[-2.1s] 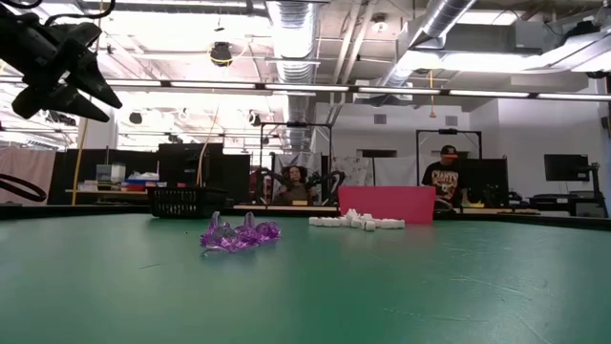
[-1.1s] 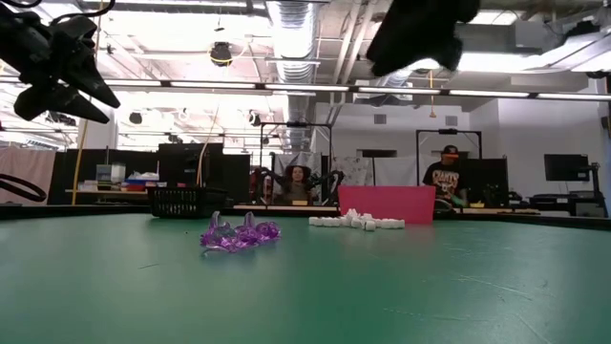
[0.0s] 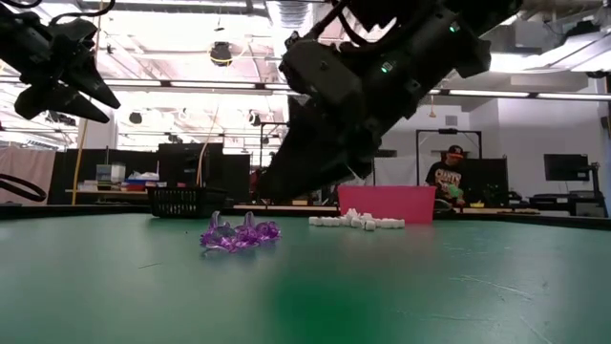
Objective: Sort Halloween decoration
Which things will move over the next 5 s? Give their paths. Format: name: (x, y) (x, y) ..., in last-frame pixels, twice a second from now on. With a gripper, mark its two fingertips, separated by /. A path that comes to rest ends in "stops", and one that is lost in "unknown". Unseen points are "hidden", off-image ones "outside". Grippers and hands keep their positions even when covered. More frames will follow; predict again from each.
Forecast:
purple plastic ring: (258, 233) (258, 233) (258, 233) (263, 233) (274, 224) (296, 191) hidden hidden hidden hidden hidden
robot's right gripper: (259, 192)/(273, 200) (260, 203)/(274, 209) (248, 212)/(264, 218) (256, 229)/(269, 232) (269, 231)/(270, 231) (316, 170)/(316, 170) outside outside outside (530, 35)/(528, 60) (300, 151)/(302, 158)

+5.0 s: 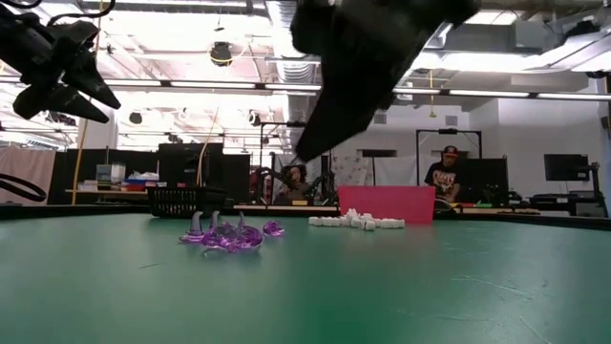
purple plastic ring: (273, 228) (273, 228) (283, 228) (295, 203) hidden hidden hidden hidden hidden hidden hidden
robot's right gripper: (300, 151)/(302, 158) (266, 200)/(263, 198) (281, 232)/(277, 229) (284, 226)/(284, 225) (394, 134)/(394, 134) outside outside outside outside (327, 89)/(328, 99) (231, 183)/(234, 192)

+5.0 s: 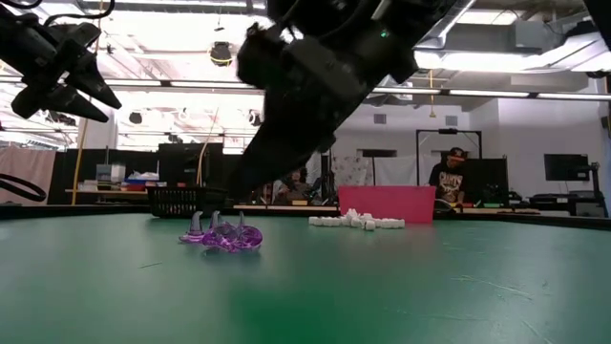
purple plastic ring: (242, 227) (250, 232) (297, 211) (344, 190) (372, 178) hidden hidden hidden hidden hidden hidden
robot's right gripper: (231, 183)/(234, 192) (252, 237)/(252, 238) (252, 237)/(252, 237) (258, 230)/(258, 231) (526, 108)/(524, 111) outside outside outside outside (406, 106)/(409, 131) (284, 161)/(289, 173)

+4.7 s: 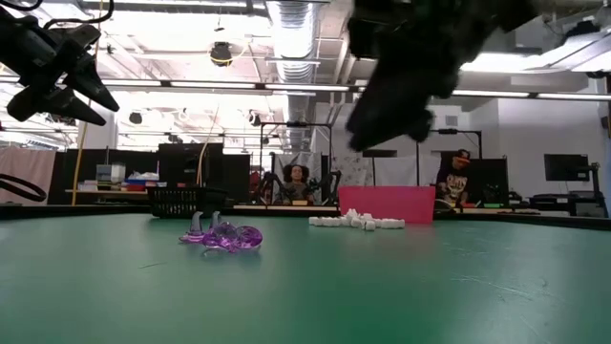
purple plastic ring: (247, 238) (247, 238) (251, 238) (254, 237) (276, 232) (492, 124) hidden hidden hidden hidden hidden
robot's right gripper: (352, 127)/(355, 147) (251, 186)/(260, 194) (236, 236)/(250, 238) (254, 248)/(260, 247) (262, 233)/(262, 233) (428, 128)/(428, 129) outside outside outside outside outside

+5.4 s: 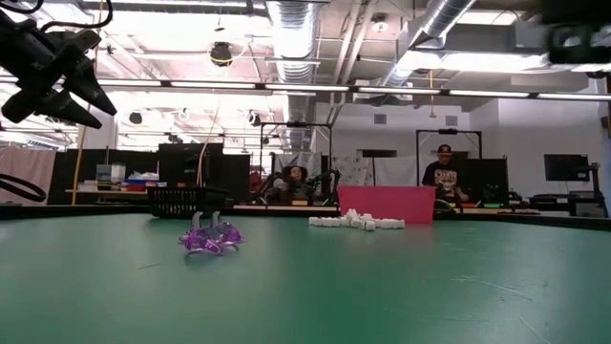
purple plastic ring: (216, 226) (216, 226) (216, 226) (216, 226) (216, 226) (216, 226) (216, 226) (217, 226) (221, 208) (329, 131) hidden
purple plastic ring: (227, 233) (227, 233) (227, 233) (227, 233) (228, 233) (229, 233) (232, 233) (237, 232) (242, 232) stops
robot's right gripper: outside/(557, 15) (341, 114)/(345, 127) (226, 167)/(239, 175) (210, 201)/(221, 202) (217, 212)/(226, 213) (211, 207)/(218, 207) (194, 221)/(203, 222) (203, 228)/(209, 229) (213, 215)/(214, 215) (283, 132)/(283, 133) outside

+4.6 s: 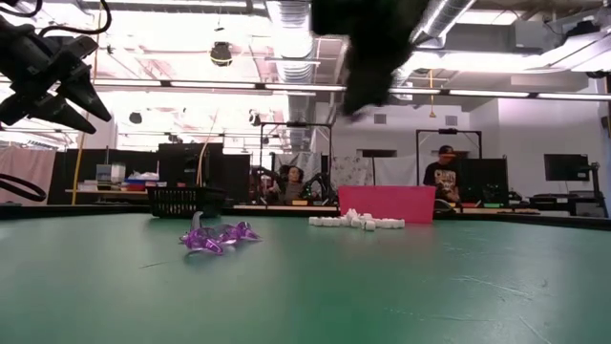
robot's right gripper: (334, 116)/(334, 117) outside outside outside (523, 20)/(523, 66) (316, 122)/(322, 138) (251, 189)/(251, 187) (251, 201)/(240, 198) (247, 206)/(237, 203) (241, 203)/(230, 198) (244, 223)/(233, 217)

